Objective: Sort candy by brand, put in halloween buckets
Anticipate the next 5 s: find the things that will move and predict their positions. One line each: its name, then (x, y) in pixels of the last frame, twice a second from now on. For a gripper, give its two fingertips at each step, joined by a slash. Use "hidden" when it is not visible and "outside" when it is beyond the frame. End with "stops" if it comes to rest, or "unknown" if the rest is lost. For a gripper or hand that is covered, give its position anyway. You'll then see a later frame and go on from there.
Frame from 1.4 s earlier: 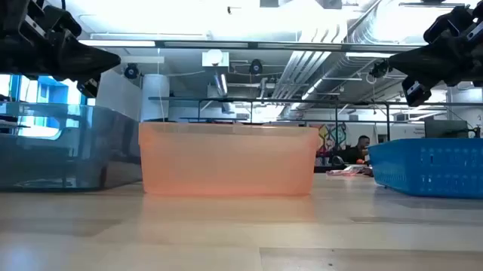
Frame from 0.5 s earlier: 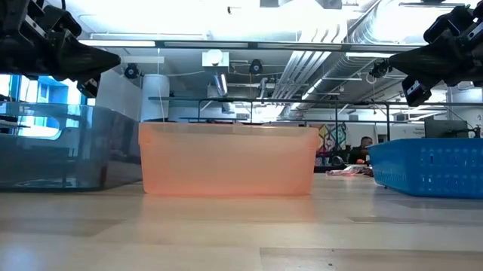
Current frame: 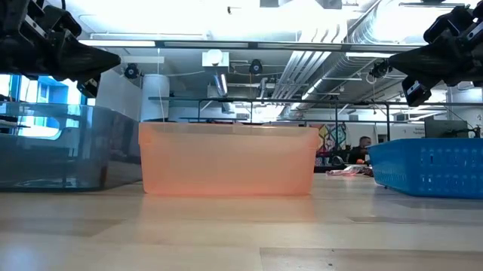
robot's right gripper: (389, 65)/(389, 65) (389, 65)/(389, 65) (389, 65)/(389, 65) (390, 65)/(390, 65) (389, 65)/(389, 65) (389, 65)/(389, 65) (389, 65)/(389, 65) (389, 65)/(389, 65) (389, 65)/(389, 65) (393, 16)/(393, 16) (356, 79)/(359, 81)

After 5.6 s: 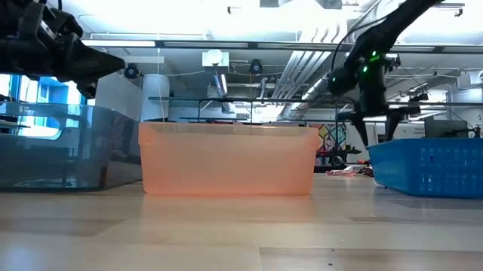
orange candy packet: (371, 172) (371, 172) (371, 172) (374, 166) (378, 139) (342, 92) (290, 72) (245, 106) (208, 170) stops
robot's right gripper: (369, 152)/(387, 150) (379, 169)/(397, 168) (374, 173)/(392, 172) (382, 174)/(388, 173) (374, 137)/(375, 137) (337, 92)/(337, 93) (262, 52)/(262, 54) (233, 84)/(235, 88) (222, 64)/(232, 78) (235, 107)/(244, 112) (245, 153)/(245, 153)

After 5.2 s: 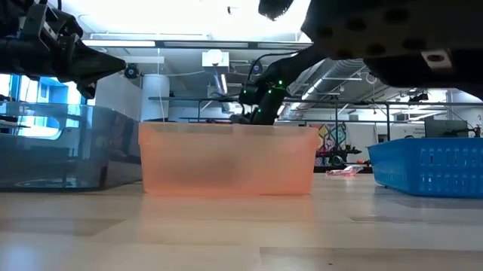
dark brown candy bar: hidden hidden hidden hidden hidden (315, 171) (315, 171) (315, 171) (313, 160) (293, 164) (268, 171)
robot's right gripper: (247, 160)/(247, 160) (249, 163)/(249, 163) (270, 168)/(270, 168) (297, 166)/(297, 166) (313, 166)/(313, 166) (313, 142)/(313, 142) (310, 152)/(317, 153) (313, 171)/(316, 170) (317, 169)/(318, 169) (286, 100)/(288, 103) (260, 78)/(261, 87)

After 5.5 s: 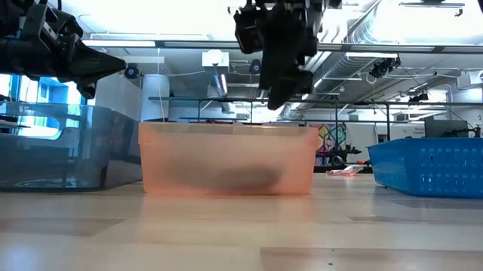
red candy bar: hidden hidden hidden hidden hidden hidden (316, 29) (259, 110) (257, 141) (255, 172) (255, 172)
robot's left gripper: (126, 66)/(126, 66) (126, 66)/(126, 66) (126, 66)/(126, 66) (126, 66)/(126, 66) (126, 66)/(126, 66) (126, 66)/(126, 66) (126, 66)/(125, 66) (126, 66)/(126, 66) (126, 66)/(125, 66) (126, 37)/(125, 36) (148, 25)/(149, 19)
robot's right gripper: (267, 91)/(274, 110) (443, 100)/(432, 114) outside outside outside outside (301, 23)/(301, 25) (258, 80)/(259, 88) (282, 44)/(283, 56) (345, 60)/(356, 74) (306, 63)/(318, 75)

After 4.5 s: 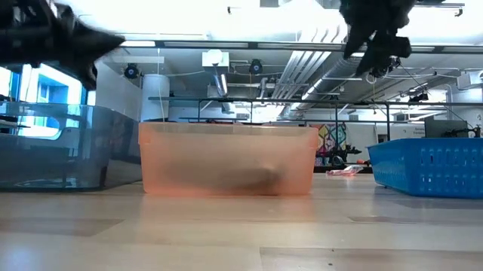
dark red serrated candy packet: hidden hidden hidden hidden hidden hidden hidden hidden hidden (227, 81) (217, 123)
robot's left gripper: (126, 37)/(125, 36) (148, 25)/(149, 19) (122, 130)/(136, 130) (103, 151)/(116, 155) (98, 152)/(112, 157) (93, 151)/(105, 156) (94, 158)/(103, 163) (109, 141)/(109, 141) (181, 82)/(181, 82) (226, 89)/(227, 86) (167, 82)/(168, 59)
robot's right gripper: (345, 60)/(356, 74) (306, 63)/(318, 75) (298, 83)/(306, 95) (297, 82)/(304, 94) (297, 82)/(304, 93) (296, 83)/(303, 93) (300, 86)/(307, 96) (301, 86)/(307, 96) (297, 82)/(303, 92) (295, 63)/(301, 79) (301, 12)/(308, 34)

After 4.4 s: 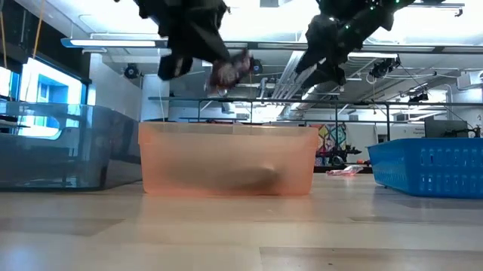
dark red serrated candy packet: (229, 73) (219, 115) (209, 157) (205, 174) (205, 174) (205, 174) (205, 174) (200, 173) stops
dark shiny candy packet: hidden hidden hidden hidden hidden hidden (261, 61) (259, 141) (258, 161) stops
robot's left gripper: (230, 71)/(230, 70) (203, 86)/(207, 68) outside outside outside outside (250, 40)/(250, 40) (236, 80)/(244, 68) (200, 25)/outside (202, 28)/(212, 2) (202, 27)/(213, 0)
robot's right gripper: (296, 73)/(302, 87) (298, 15)/(304, 36) (314, 9)/(321, 33) (320, 13)/(326, 36) (323, 17)/(328, 39) (324, 19)/(329, 40) (315, 19)/(322, 38) (319, 14)/(326, 34) outside outside outside

